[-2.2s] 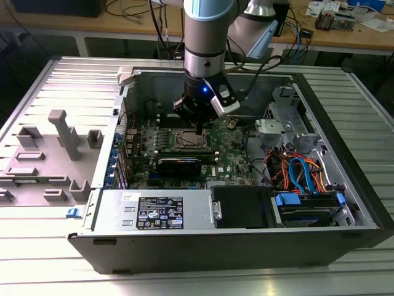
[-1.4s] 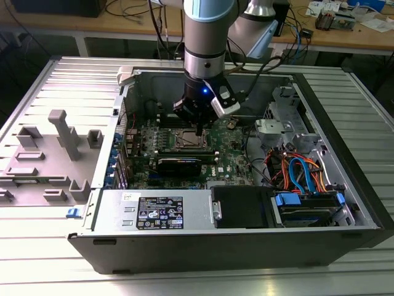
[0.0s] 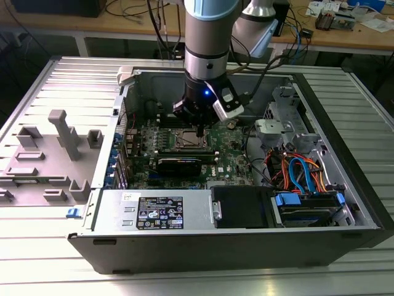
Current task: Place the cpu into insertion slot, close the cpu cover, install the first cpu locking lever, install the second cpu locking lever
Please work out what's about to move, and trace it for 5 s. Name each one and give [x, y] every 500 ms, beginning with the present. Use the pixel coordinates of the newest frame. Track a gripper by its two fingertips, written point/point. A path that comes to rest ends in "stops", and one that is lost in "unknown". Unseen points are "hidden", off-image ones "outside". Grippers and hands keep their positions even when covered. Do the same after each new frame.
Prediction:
gripper: [200, 134]/[200, 134] [199, 134]/[199, 134] [198, 134]/[198, 134] [198, 134]/[198, 134] [198, 134]/[198, 134] [195, 141]/[195, 141] [194, 141]/[194, 141] [193, 141]/[193, 141] [192, 142]/[192, 142] [190, 143]/[190, 143] [185, 144]/[185, 144]

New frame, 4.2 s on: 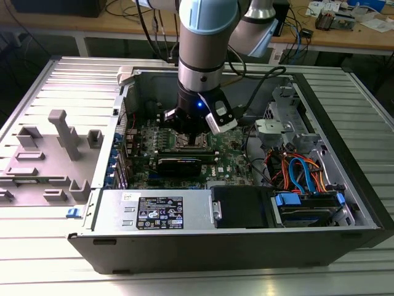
gripper: [191, 142]/[191, 142] [188, 143]/[188, 143] [182, 144]/[182, 144] [180, 145]/[180, 145] [180, 145]/[180, 145] [179, 146]/[179, 146] [178, 146]/[178, 147] stops

